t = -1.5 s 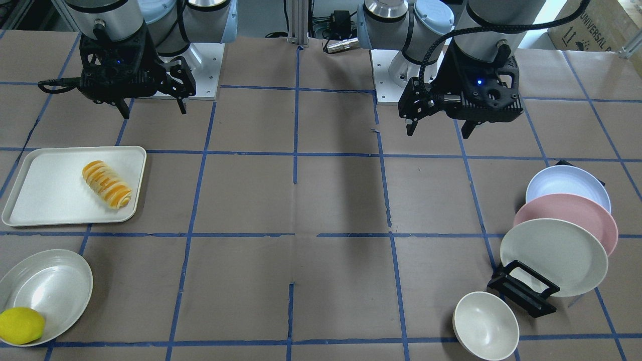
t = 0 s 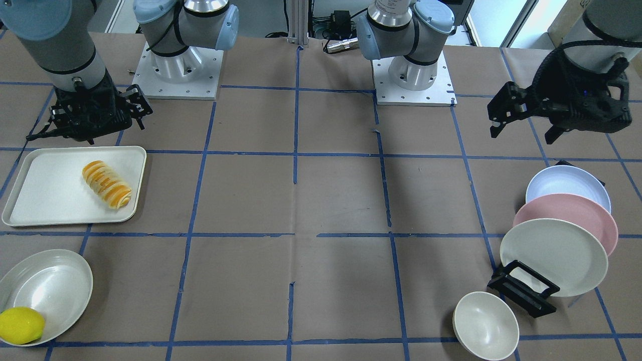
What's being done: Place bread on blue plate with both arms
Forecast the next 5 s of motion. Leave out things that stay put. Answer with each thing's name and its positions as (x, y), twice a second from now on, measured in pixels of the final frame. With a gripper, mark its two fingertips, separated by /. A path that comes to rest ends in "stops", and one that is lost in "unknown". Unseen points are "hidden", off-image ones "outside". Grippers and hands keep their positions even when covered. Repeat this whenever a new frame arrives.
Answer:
striped bread roll: (107, 185) (107, 185) (107, 185) (107, 185) (107, 185) (107, 185) (107, 185) (106, 184) (96, 181) (87, 177) (81, 171)
blue plate: (568, 196) (568, 196) (568, 196) (568, 196) (568, 196) (568, 196) (568, 195) (570, 192) (581, 174) (592, 157) (594, 143)
robot's left gripper: (545, 141)/(495, 135) (609, 139)/(564, 134) outside/(604, 146) outside/(620, 175) outside/(612, 195) (618, 215)/(593, 205) (602, 214)/(593, 210) (605, 212)/(602, 211) (629, 198)/(627, 197) outside outside
robot's right gripper: (142, 128)/(95, 141) (144, 146)/(103, 161) (132, 155)/(93, 168) (128, 165)/(91, 178) (129, 171)/(92, 184) (130, 173)/(94, 186) (124, 172)/(89, 184) (116, 176)/(98, 182) (103, 179)/(99, 181) (83, 171)/(79, 172) (84, 164)/(80, 164)

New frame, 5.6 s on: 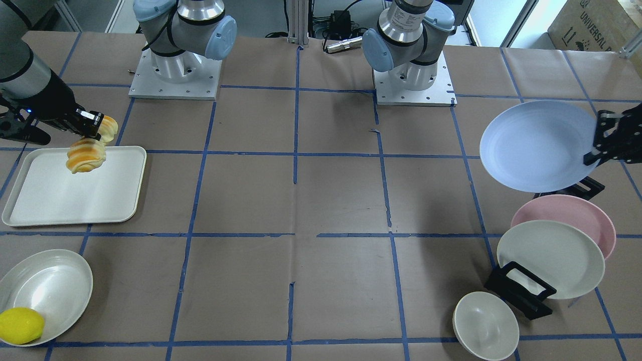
striped bread roll: (91, 145) (104, 136) (132, 143) (161, 152) (186, 160) (191, 161) (202, 169) (237, 196) (258, 213) (278, 228) (295, 241)
blue plate: (539, 146) (435, 164) (381, 187) (333, 210) (293, 231) (294, 236) stops
robot's left gripper: (586, 164)/(583, 162) (478, 181)/(475, 180) (400, 210)/(398, 208) (346, 234)/(344, 233) (325, 249)/(323, 248) (336, 255)/(322, 247) (371, 255)/(335, 238) (391, 238)/(351, 222) (424, 212)/(380, 200) (453, 176)/(404, 170) (456, 167)/(407, 162)
robot's right gripper: (98, 141)/(94, 140) (111, 129)/(107, 128) (133, 129)/(129, 128) (165, 135)/(160, 135) (186, 143)/(181, 143) (187, 144)/(182, 144) (202, 149)/(197, 149) (235, 177)/(230, 177) (259, 203)/(255, 204) (279, 220)/(275, 221) (289, 229)/(285, 229)

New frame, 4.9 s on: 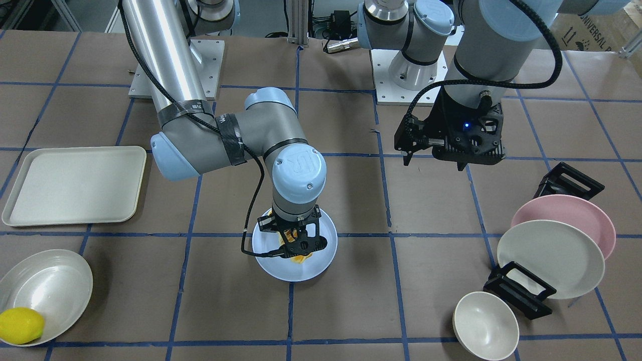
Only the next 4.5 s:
robot's left gripper: (456, 167)/(407, 162) (458, 165)/(408, 161) (458, 163)/(408, 160) (458, 160)/(409, 157) (459, 159)/(409, 156) (459, 159)/(409, 156) (459, 158)/(409, 155) (459, 158)/(409, 155) (458, 157)/(408, 154) (458, 150)/(408, 146)
robot's right gripper: (288, 228)/(285, 229) (289, 228)/(286, 229) (298, 227)/(282, 231) (308, 224)/(271, 232) (282, 225)/(240, 235) (228, 227)/(177, 232) (165, 188)/(109, 184) (160, 140)/(109, 137) (173, 120)/(125, 118) (182, 123)/(133, 122)

